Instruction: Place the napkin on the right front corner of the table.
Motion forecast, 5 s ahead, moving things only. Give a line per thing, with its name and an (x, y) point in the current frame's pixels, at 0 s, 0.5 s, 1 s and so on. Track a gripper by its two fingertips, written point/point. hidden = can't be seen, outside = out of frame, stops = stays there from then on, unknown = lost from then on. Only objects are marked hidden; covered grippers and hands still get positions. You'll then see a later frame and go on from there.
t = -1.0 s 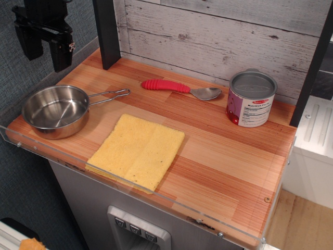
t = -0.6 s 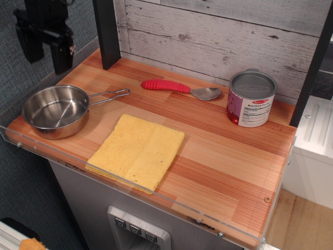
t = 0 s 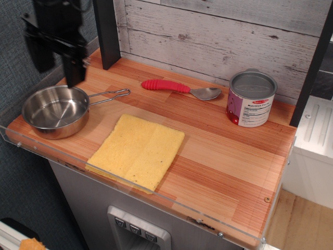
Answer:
yellow napkin: (137, 153) (137, 153) (137, 153) (137, 153) (143, 154) (165, 164) (191, 175) (208, 180) (225, 185) (225, 189) (224, 191)
black robot gripper: (47, 70)/(75, 85) (86, 103)/(110, 118) (110, 130)/(122, 137) (124, 150)/(130, 152) (133, 155)/(138, 157) (154, 163)/(160, 165) (179, 173)/(185, 175) (197, 179)/(202, 181) (214, 185)/(220, 187) (208, 181)/(222, 187) (196, 165)/(225, 181)

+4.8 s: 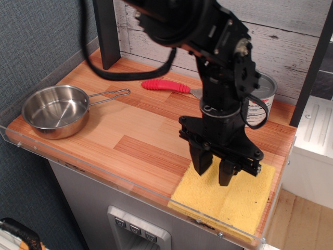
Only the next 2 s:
black robot gripper: (202, 173)/(224, 185) (183, 151)/(219, 172) (149, 124)/(184, 147) (142, 84)/(177, 103) (143, 56)/(178, 74)

